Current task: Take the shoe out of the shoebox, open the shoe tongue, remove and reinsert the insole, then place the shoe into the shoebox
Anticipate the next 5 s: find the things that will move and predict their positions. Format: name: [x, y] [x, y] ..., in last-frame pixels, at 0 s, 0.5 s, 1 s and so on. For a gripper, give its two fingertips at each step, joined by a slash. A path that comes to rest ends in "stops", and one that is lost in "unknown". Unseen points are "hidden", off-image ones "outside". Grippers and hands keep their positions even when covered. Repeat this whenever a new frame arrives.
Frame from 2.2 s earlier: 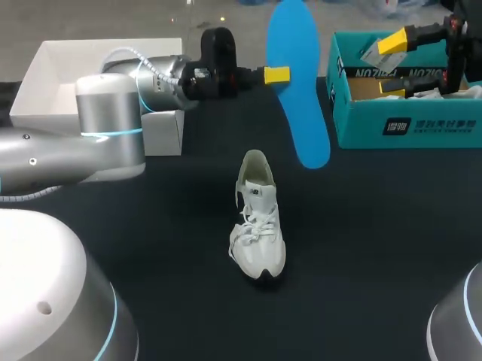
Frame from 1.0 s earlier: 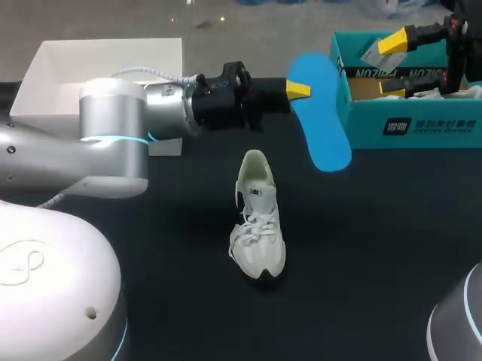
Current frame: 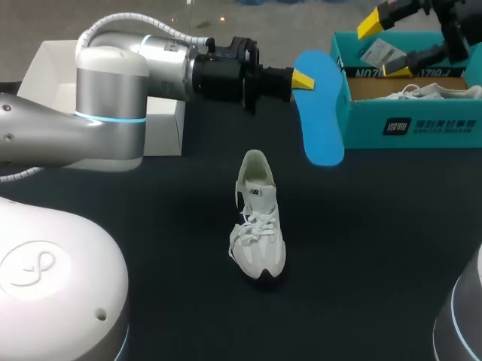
blue and black insole: [319, 106] [322, 105] [323, 106] [324, 110] [324, 115] [322, 118] [320, 121] [318, 123] [313, 119] [308, 116] [303, 115]
robot's left gripper: [312, 89]/[313, 86] [314, 84]/[314, 81] [318, 90]/[318, 88] [319, 95]/[319, 92] [316, 97]/[316, 94] [310, 107]/[311, 104] [312, 105]/[312, 102] [312, 106]/[312, 103] [312, 106]/[312, 103] [299, 97]/[299, 95] [296, 97]/[296, 94]
robot's right gripper: [358, 38]/[382, 70] [332, 62]/[376, 78] [320, 78]/[373, 86] [294, 91]/[346, 101] [302, 95]/[355, 105] [295, 79]/[351, 84] [289, 89]/[345, 93] [289, 89]/[345, 93] [289, 89]/[345, 93] [304, 61]/[356, 79] [326, 61]/[367, 85]

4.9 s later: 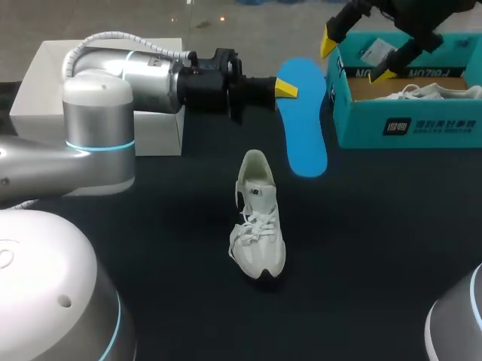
blue and black insole: [304, 115] [302, 114] [300, 110] [297, 109] [294, 109] [294, 109] [288, 92] [290, 82] [290, 69] [289, 64] [287, 65]
robot's left gripper: [296, 97]/[296, 94] [296, 95]/[296, 92] [294, 92]/[293, 89] [289, 92]/[289, 89] [288, 92]/[288, 89] [287, 92]/[287, 89] [281, 80]/[281, 78] [284, 75]/[284, 75] [286, 70]/[286, 71] [282, 61]/[282, 64] [280, 71]/[280, 75]
robot's right gripper: [324, 58]/[368, 80] [333, 63]/[367, 92] [331, 74]/[353, 108] [346, 76]/[347, 112] [350, 89]/[346, 122] [357, 85]/[353, 118] stops

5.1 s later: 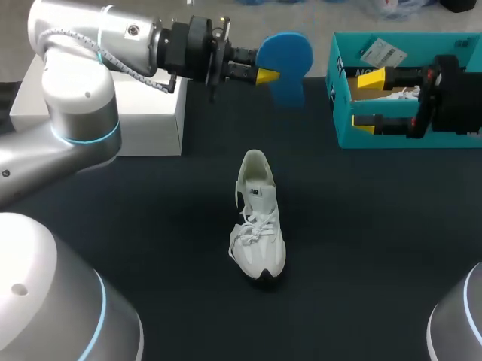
blue and black insole: [286, 65] [284, 66] [283, 66] [286, 73] [297, 82] [308, 80] [314, 80] [317, 83] [319, 83] [316, 86] [311, 88]
robot's left gripper: [279, 70]/[279, 73] [280, 64]/[280, 68] [275, 66]/[274, 69] [278, 64]/[277, 67] [293, 78]/[292, 81] [306, 78]/[305, 80] [309, 77]/[309, 80] [282, 72]/[277, 102] [222, 84]/[210, 120] [161, 99]/[145, 128] [114, 90]/[100, 117]
robot's right gripper: [357, 85]/[353, 119] [357, 85]/[353, 119] [357, 85]/[353, 119] [357, 85]/[353, 119] [337, 72]/[338, 105] [319, 74]/[321, 91] [316, 86]/[316, 88] [321, 90]/[321, 92] [324, 89]/[324, 90] [327, 93]/[327, 95] [311, 99]/[312, 100]

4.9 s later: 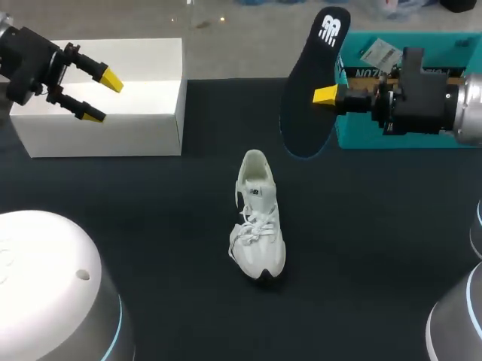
blue and black insole: [313, 88] [303, 87] [299, 74] [287, 69] [277, 78] [270, 78] [266, 78] [250, 86] [240, 107] [238, 122] [238, 122]
robot's left gripper: [122, 90]/[107, 118] [107, 85]/[94, 111] stops
robot's right gripper: [315, 97]/[315, 99] [302, 100]/[303, 101] [300, 83]/[300, 83] [289, 80]/[290, 81] [280, 99]/[280, 99] [273, 95]/[273, 95] [273, 94]/[274, 94] [254, 103]/[255, 103] [243, 126]/[244, 126] [240, 139]/[240, 138] [242, 142]/[243, 142]

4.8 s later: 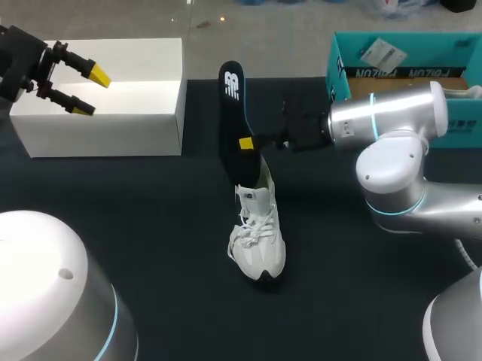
blue and black insole: [238, 128] [238, 112] [238, 119] [239, 124] [241, 124] [249, 114] [259, 119] [265, 122] [265, 122] [265, 124] [264, 111]
robot's right gripper: [241, 145]/[241, 144] [241, 129]/[242, 128] [238, 142]/[239, 142] [243, 130]/[244, 130] [242, 145]/[243, 145] [249, 135]/[249, 135] [261, 131]/[262, 131] [269, 143]/[270, 143] [264, 127]/[264, 127] [269, 144]/[270, 144] [267, 128]/[268, 128]

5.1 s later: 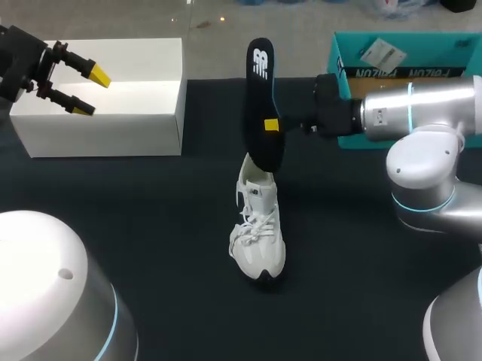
blue and black insole: [263, 108] [257, 110] [251, 112] [253, 114] [258, 123] [260, 140] [260, 151] [259, 155] [259, 159] [260, 171] [261, 180]
robot's right gripper: [266, 126]/[267, 126] [256, 123]/[257, 123] [252, 126]/[253, 126] [254, 134]/[255, 133] [261, 139]/[262, 138] [263, 157]/[264, 156] [265, 176]/[265, 176] [261, 175]/[265, 169] [260, 154]/[263, 149] [260, 157]/[261, 156] [264, 175]/[265, 174]

